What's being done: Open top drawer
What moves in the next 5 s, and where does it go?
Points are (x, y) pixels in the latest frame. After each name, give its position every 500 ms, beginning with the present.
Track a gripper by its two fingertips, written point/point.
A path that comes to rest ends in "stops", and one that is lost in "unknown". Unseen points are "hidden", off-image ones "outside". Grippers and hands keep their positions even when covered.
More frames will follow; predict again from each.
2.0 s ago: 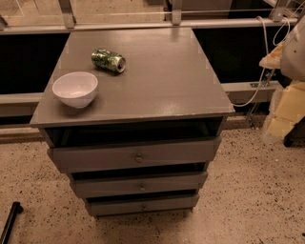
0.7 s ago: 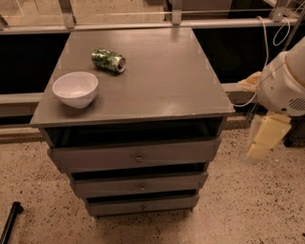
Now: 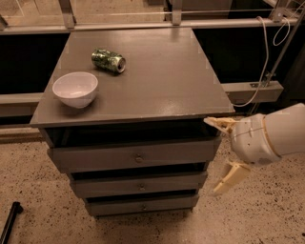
white robot gripper with yellow fingers: (204, 120)/(213, 193) (189, 118)/(192, 192) (184, 123)/(192, 197) (188, 125)/(199, 193) (187, 127)/(202, 189) (186, 129)/(202, 186) (183, 128)/(199, 182) (178, 125)/(191, 177) (175, 128)/(184, 172) (173, 135)/(179, 167) (174, 140)/(178, 164)

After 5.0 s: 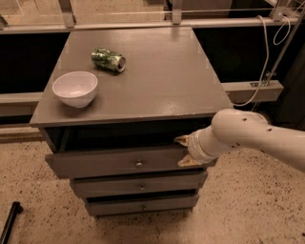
gray wooden drawer with metal knob: (135, 148) (135, 153) (135, 156) (135, 156) (135, 156) (135, 157) (136, 162) (136, 168) stops
white robot gripper with yellow fingers: (174, 140)/(178, 164) (177, 149)/(181, 172) (178, 153)/(188, 186) (177, 139)/(190, 189) (174, 142)/(189, 193) (175, 152)/(190, 201) (177, 163)/(192, 206) (181, 173)/(195, 208) (185, 171)/(203, 211) (181, 164)/(192, 190) (172, 164)/(176, 174)

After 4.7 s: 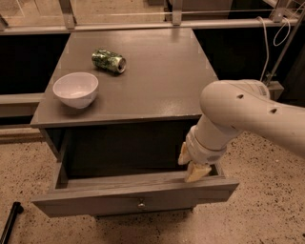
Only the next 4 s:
gray wooden drawer with metal knob: (136, 169) (136, 169) (136, 169) (136, 170) (136, 175) (136, 177) (136, 179) stops
white robot gripper with yellow fingers: (180, 163)/(186, 181) (168, 164)/(170, 170) (154, 172)/(156, 174) (144, 181)/(146, 183) (144, 188)/(146, 191) (147, 192)/(149, 195) (155, 193)/(157, 196) (165, 187)/(168, 190) (177, 170)/(179, 174)

